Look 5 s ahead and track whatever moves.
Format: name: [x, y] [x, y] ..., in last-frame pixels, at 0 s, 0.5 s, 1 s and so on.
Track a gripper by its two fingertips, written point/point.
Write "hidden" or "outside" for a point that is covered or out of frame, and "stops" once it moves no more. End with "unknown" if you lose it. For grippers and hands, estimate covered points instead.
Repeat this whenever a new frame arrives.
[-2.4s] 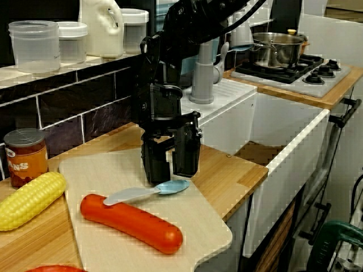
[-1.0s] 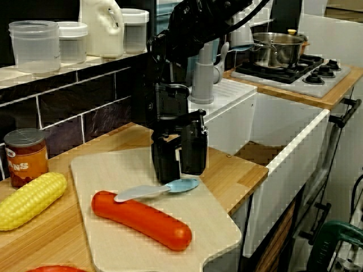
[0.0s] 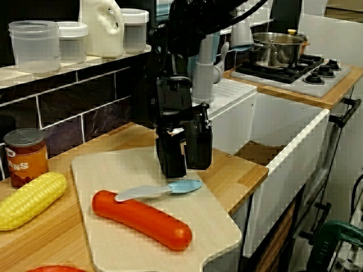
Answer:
black robot gripper: [176, 176]/[197, 168] [184, 173]/[206, 169] [192, 170]/[215, 169] [194, 167]/[217, 170] [191, 165]/[216, 172] [179, 161]/[204, 171] [173, 170]/[197, 183] [179, 177]/[196, 192] [184, 184]/[194, 201] [189, 192]/[190, 210] [189, 202]/[178, 216]

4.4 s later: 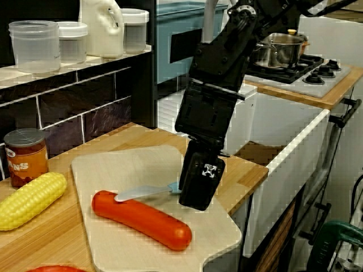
red toy sausage: [142, 219] [142, 219] [142, 219] [142, 219] [142, 219] [140, 221] [139, 222] [137, 223] [135, 225] stops
black robot gripper: [189, 190]/[193, 208] [189, 201]/[179, 216] [188, 206]/[174, 218] [187, 210]/[168, 219] [181, 211]/[158, 219] [175, 214]/[149, 225] [170, 218]/[141, 231] [167, 221]/[137, 235] [165, 223]/[134, 238] [163, 225]/[132, 240] [162, 226]/[131, 242]

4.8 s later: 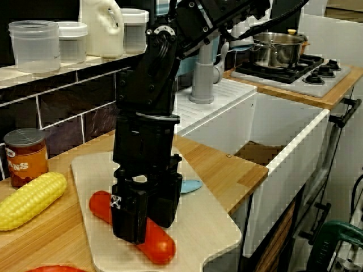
red toy sausage: [132, 226] [132, 226] [133, 226] [131, 227] [129, 228] [133, 219] [137, 204] [142, 183] [149, 171] [156, 159] [156, 157]
black robot gripper: [161, 224]/[129, 241] [164, 228]/[132, 244] [167, 231]/[136, 248] [165, 232]/[137, 247] [163, 233]/[138, 247] [167, 224]/[142, 237] [171, 209]/[146, 221] [175, 187]/[151, 199] [180, 175]/[158, 185] [184, 162]/[166, 172] [183, 158]/[166, 168]

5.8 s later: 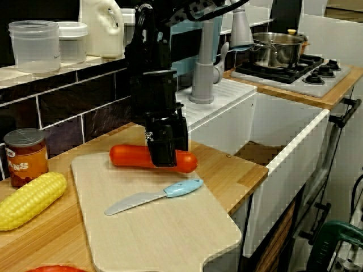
red toy sausage: [154, 158] [154, 161] [154, 164] [153, 166] [151, 168] [150, 170] stops
black robot gripper: [178, 157]/[164, 167] [182, 163]/[168, 173] [185, 168]/[171, 179] [188, 171]/[176, 182] [190, 171]/[184, 183] [194, 171]/[193, 184] [201, 174]/[207, 183] [207, 176]/[221, 183] [198, 185]/[212, 194] [188, 192]/[200, 205] [189, 192]/[196, 206]

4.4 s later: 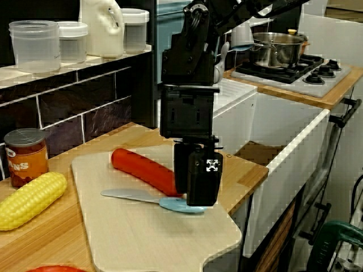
toy knife with blue handle: [154, 199] [154, 199] [154, 199] [153, 204] [151, 211] [150, 214] stops
black robot gripper: [188, 193]/[201, 205] [189, 192]/[197, 206] [190, 195]/[194, 210] [194, 202]/[197, 218] [200, 211]/[204, 229] [203, 210]/[206, 228] [202, 203]/[205, 221] [201, 196]/[204, 214] [201, 187]/[201, 205] [202, 174]/[194, 193] [200, 172]/[184, 190]

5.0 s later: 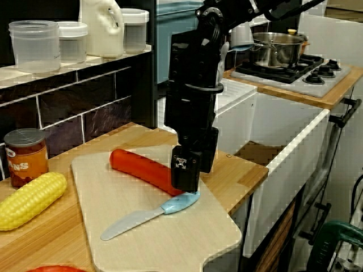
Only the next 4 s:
red toy sausage: [150, 171] [150, 171] [150, 171] [149, 171] [149, 171] [145, 173] [148, 169] [151, 164] [154, 162]
black robot gripper: [200, 172]/[184, 190] [195, 170]/[176, 188] [189, 169]/[168, 187] [182, 172]/[159, 189] [175, 175]/[151, 192] [170, 175]/[151, 189] [172, 172]/[154, 184] [176, 167]/[158, 179] [179, 164]/[161, 176]

